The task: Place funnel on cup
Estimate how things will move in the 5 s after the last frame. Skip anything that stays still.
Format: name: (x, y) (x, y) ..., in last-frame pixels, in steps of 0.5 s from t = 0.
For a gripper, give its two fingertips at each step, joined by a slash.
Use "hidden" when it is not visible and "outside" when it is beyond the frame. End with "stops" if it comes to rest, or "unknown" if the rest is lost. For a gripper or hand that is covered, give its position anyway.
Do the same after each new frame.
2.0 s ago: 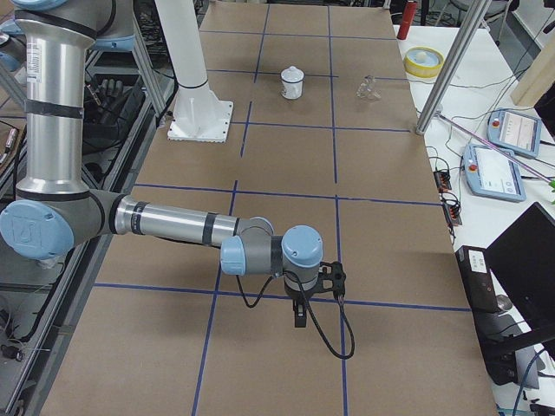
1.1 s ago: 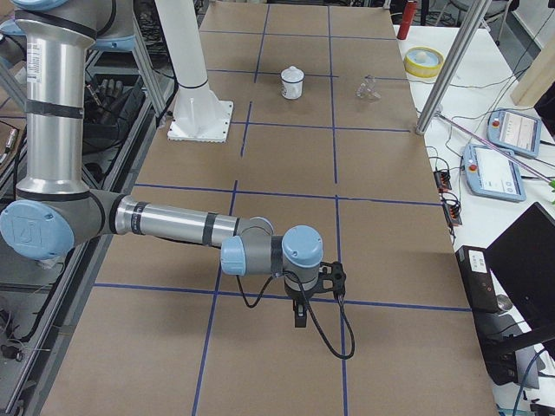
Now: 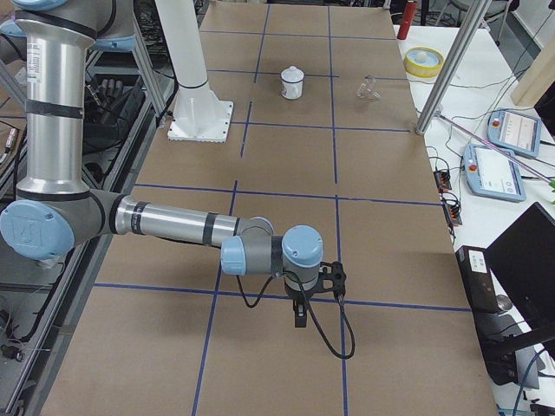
white lid with knob: (292, 74) (292, 74) (292, 74) (292, 74) (292, 74) (292, 74) (292, 74) (289, 68) (285, 60) (281, 51) (275, 60)
robot's left gripper: outside/(325, 3) (317, 23)/(313, 30) (299, 50)/(298, 58) (297, 66)/(298, 74) (294, 69)/(294, 77) (293, 70)/(293, 76) (292, 72)/(292, 76) (292, 68)/(292, 72) (288, 45)/(286, 49) (281, 43)/(280, 46) (276, 63)/(274, 66)

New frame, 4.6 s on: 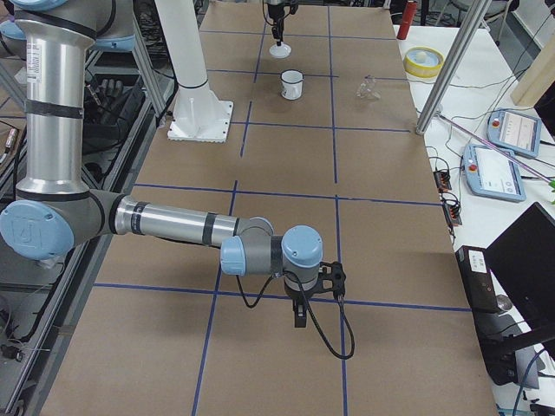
white lid with knob: (280, 50) (275, 62) (270, 71) stops
robot's left gripper: (281, 47)/(279, 50) (275, 65)/(273, 67) (271, 68)/(270, 71) (271, 71)/(270, 75) (272, 70)/(270, 75) (285, 49)/(284, 55) (307, 47)/(312, 49) (335, 69)/(345, 70) (357, 81)/(368, 79) (364, 87)/(376, 85) (373, 87)/(377, 86)

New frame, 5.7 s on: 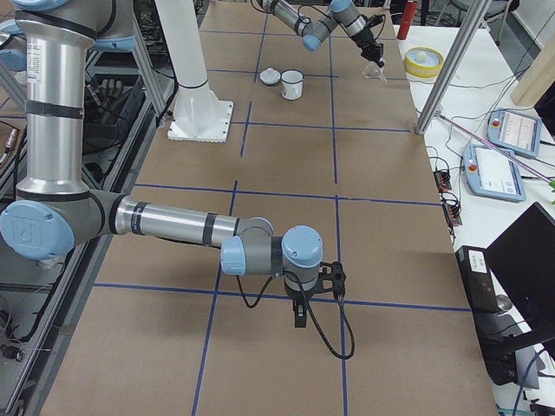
clear funnel: (375, 70) (343, 44) (322, 51) (302, 63) (294, 70) (293, 73) stops
robot's left gripper: (380, 70)/(381, 70) (351, 44)/(352, 44) (308, 54)/(308, 55) (300, 70)/(300, 71) (297, 81)/(297, 81) (293, 84)/(293, 85) (294, 85)/(294, 88) (298, 71)/(296, 80) (318, 37)/(312, 46) (316, 2)/(313, 11) outside/(299, 1)

